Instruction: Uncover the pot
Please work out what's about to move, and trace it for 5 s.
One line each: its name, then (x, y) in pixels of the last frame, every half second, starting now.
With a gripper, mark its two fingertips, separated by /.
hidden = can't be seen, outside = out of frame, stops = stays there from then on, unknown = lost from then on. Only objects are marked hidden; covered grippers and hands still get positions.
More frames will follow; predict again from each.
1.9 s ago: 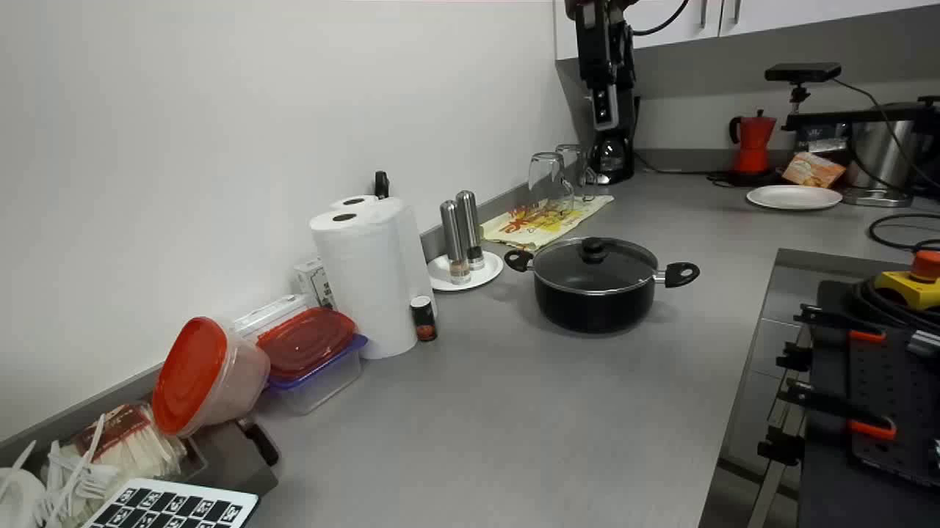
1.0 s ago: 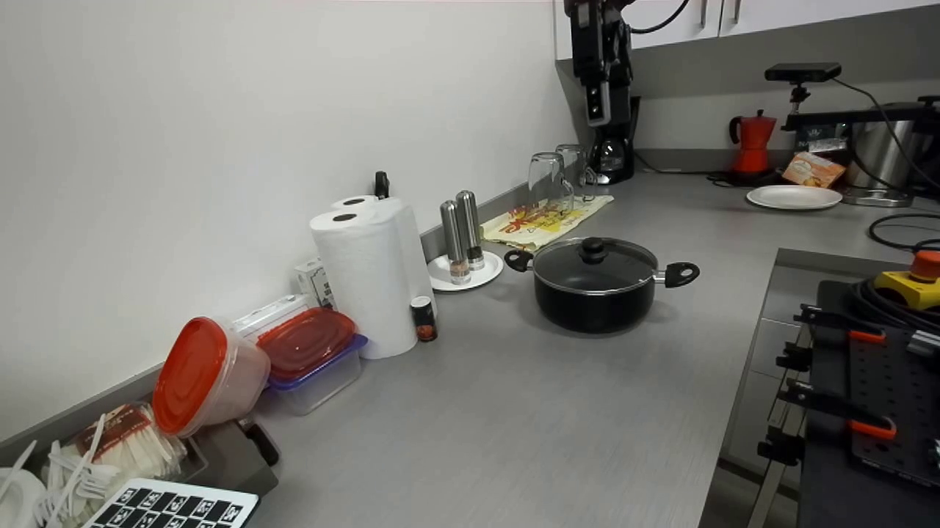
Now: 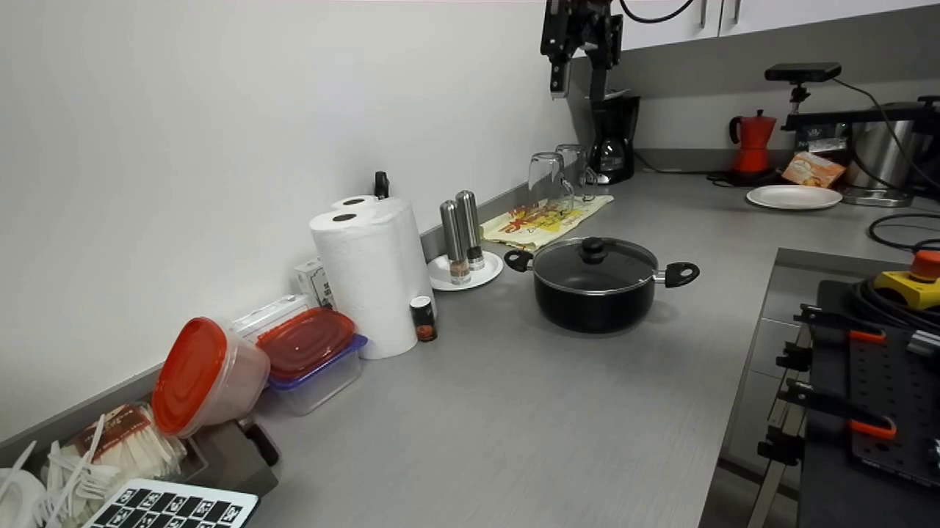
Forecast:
gripper: (595, 100)/(560, 99) (582, 105)/(542, 108) (592, 176)/(552, 187) (603, 206)/(561, 215) (604, 225)/(561, 231) (615, 230)/(572, 237) (619, 240)/(576, 248) (617, 235)/(574, 242) (617, 238)/(575, 246) (616, 242)/(575, 250) (605, 248)/(583, 252)

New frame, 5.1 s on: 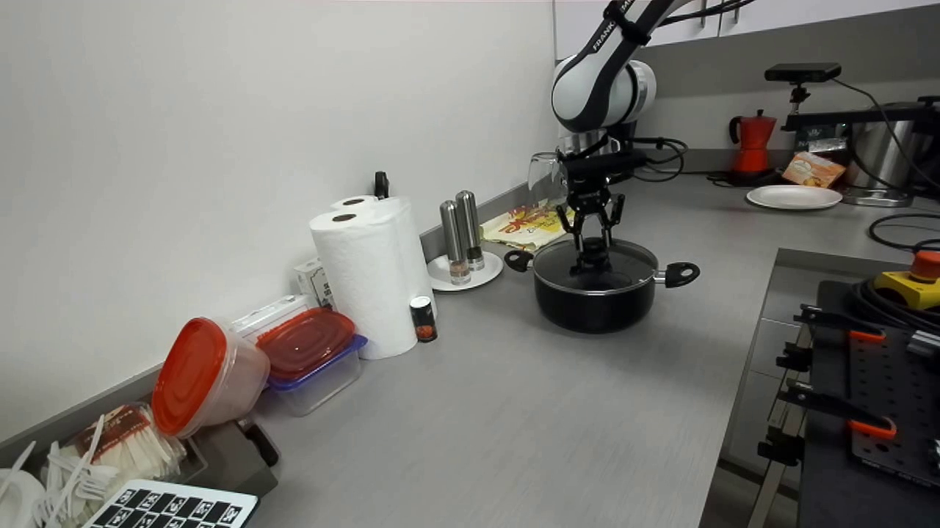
glass pot lid with black knob: (595, 264) (581, 237) (546, 167) (497, 173) (456, 232) (464, 320) (449, 358) (443, 380) (443, 391) (449, 396) (460, 393)
gripper: (605, 248)/(583, 252) (592, 219)/(570, 222) (562, 150)/(539, 151) (510, 146)/(486, 153) (463, 200)/(442, 213) (467, 286)/(451, 304) (456, 329)/(439, 348) (451, 356)/(432, 374) (452, 365)/(436, 385) (451, 364)/(437, 384) (461, 362)/(449, 383)

